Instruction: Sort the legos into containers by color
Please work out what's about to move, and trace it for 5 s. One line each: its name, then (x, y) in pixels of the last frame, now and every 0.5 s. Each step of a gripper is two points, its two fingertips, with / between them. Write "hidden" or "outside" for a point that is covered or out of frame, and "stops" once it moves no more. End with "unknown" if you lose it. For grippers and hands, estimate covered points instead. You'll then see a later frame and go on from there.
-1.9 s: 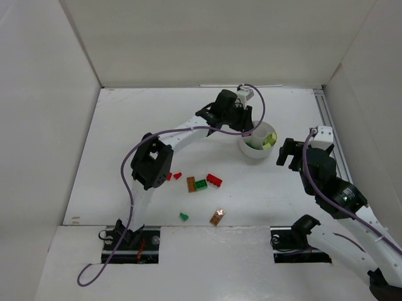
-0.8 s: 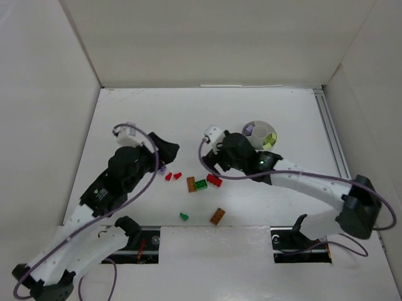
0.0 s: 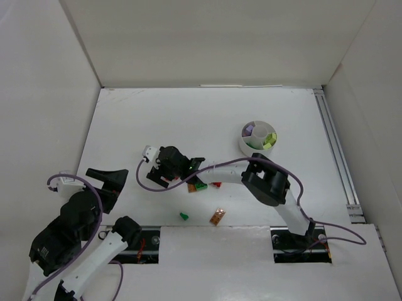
robot's left gripper: (115, 189)/(126, 170) (115, 189)/(126, 170) (123, 182)/(137, 164) (156, 157)/(177, 146) (159, 147)/(179, 137) (160, 147)/(180, 137) (158, 151)/(179, 141) (160, 184)/(178, 173) (160, 201)/(177, 186) stops
robot's right gripper: (157, 179)/(165, 162) (159, 172)/(163, 166) (171, 149)/(176, 143) (241, 127)/(249, 124) (248, 129)/(255, 126) (244, 129)/(254, 125) (238, 130)/(253, 123) (213, 176)/(222, 159) (204, 188)/(206, 169) (200, 192)/(201, 174) (199, 182)/(200, 177)

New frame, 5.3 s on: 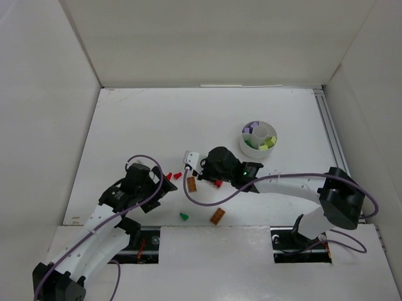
robot's left gripper: (159, 203)/(175, 188) (159, 201)/(176, 186) (159, 199)/(176, 185) (159, 199)/(176, 185) (159, 198)/(177, 184) (160, 197)/(178, 184) (161, 197)/(179, 183) (160, 199)/(178, 186) (164, 205)/(183, 196) (174, 213)/(188, 208) (180, 220)/(191, 213)
robot's right gripper: (198, 172)/(200, 167) (195, 168)/(209, 159) (193, 167)/(209, 167) (197, 161)/(204, 162) (231, 129)/(239, 128) (246, 132)/(253, 129) (250, 135)/(257, 132) (248, 139)/(261, 134) (245, 138)/(259, 132) (246, 149)/(260, 143) (251, 148)/(266, 142)

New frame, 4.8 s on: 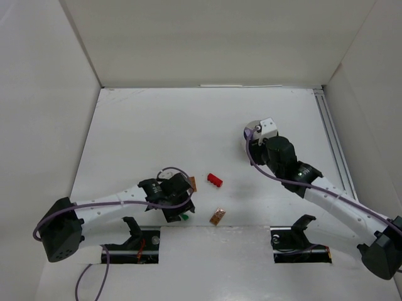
small green lego piece: (184, 217) (185, 217) (186, 216) hidden hidden hidden (271, 143) (271, 143) (271, 143) hidden (269, 144)
robot's left gripper: (180, 217)/(192, 211) (181, 220)/(188, 215) (184, 217)/(188, 214) (205, 190)/(209, 188) (249, 148)/(253, 149) (263, 142)/(266, 143) (259, 140)/(263, 141) (257, 140)/(265, 141) (246, 140)/(264, 142) (190, 151)/(214, 145) (161, 185)/(179, 173)
robot's right gripper: (249, 149)/(263, 144) (254, 148)/(269, 143) (254, 151)/(270, 146) (259, 151)/(275, 146) (275, 149)/(293, 148) (277, 151)/(295, 151) (278, 151)/(296, 150) (278, 151)/(296, 150) (275, 151)/(297, 150) (248, 160)/(268, 150) (211, 186)/(222, 171)

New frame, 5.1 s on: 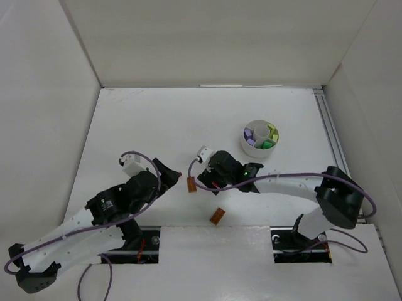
long red lego brick: (214, 180) (214, 180) hidden hidden (248, 119) (251, 119) (253, 123) (254, 127) hidden hidden (254, 127)
robot's left gripper: (160, 186)/(178, 173) (158, 191)/(176, 178) (157, 191)/(177, 178) (163, 177)/(184, 164) (158, 165)/(178, 153) (158, 167)/(178, 155) (158, 167)/(178, 156) (157, 168)/(178, 157) (159, 179)/(175, 167) (161, 184)/(173, 173) (164, 179)/(171, 171)
robot's right gripper: (209, 184)/(220, 169) (208, 180)/(213, 173) (208, 168)/(212, 164) (241, 113)/(245, 109) (246, 118)/(249, 114) (248, 117)/(250, 113) (251, 119)/(254, 113) (250, 121)/(255, 112) (237, 119)/(253, 106) (249, 134)/(269, 124) (253, 142)/(274, 132)

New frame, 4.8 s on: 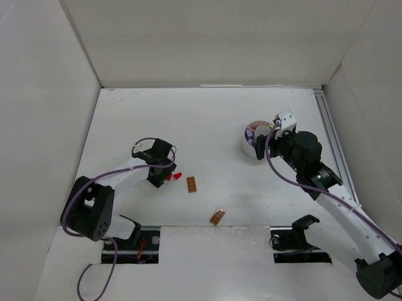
small red lego piece: (168, 177) (170, 176) (173, 169) (199, 135) (243, 123) (258, 121) (253, 125) (251, 127) stops
robot's left gripper: (162, 181)/(171, 171) (166, 178)/(170, 172) (169, 170)/(174, 166) (195, 134)/(201, 131) (254, 113)/(260, 112) (257, 116)/(263, 115) (250, 120)/(262, 118) (232, 109)/(255, 105) (149, 163)/(166, 150) (138, 182)/(154, 166) (136, 183)/(152, 167)
robot's right gripper: (252, 141)/(273, 131) (253, 142)/(274, 132) (257, 141)/(279, 132) (269, 137)/(293, 132) (284, 139)/(310, 139) (285, 140)/(310, 140) (283, 141)/(309, 140) (264, 145)/(287, 138) (202, 177)/(210, 157) (182, 180)/(185, 161) (177, 176)/(179, 166)

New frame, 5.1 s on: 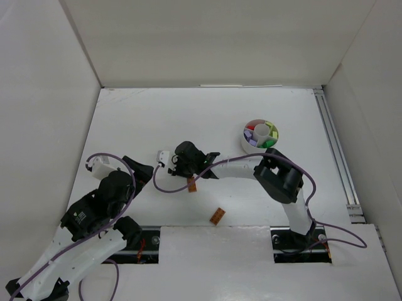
brown lego plate: (192, 184) (192, 184) (192, 184) (192, 184) (192, 184) (192, 184) (192, 184) (195, 180) (205, 162) hidden hidden
robot's left gripper: (135, 184)/(152, 167) (139, 182)/(156, 166) (152, 174)/(173, 161) (159, 174)/(180, 163) (165, 176)/(187, 167) (177, 185)/(195, 178) (186, 183)/(199, 177) (188, 182)/(194, 180) (208, 146)/(214, 143) (239, 120)/(246, 119) (256, 111)/(263, 110)
robot's right gripper: (178, 173)/(179, 169) (200, 134)/(202, 131) (251, 118)/(254, 117) (251, 124)/(257, 121) (246, 121)/(261, 114) (257, 132)/(279, 125) (265, 140)/(288, 134) (266, 141)/(289, 135) (279, 141)/(304, 139) (298, 145)/(323, 147) (295, 145)/(321, 147)

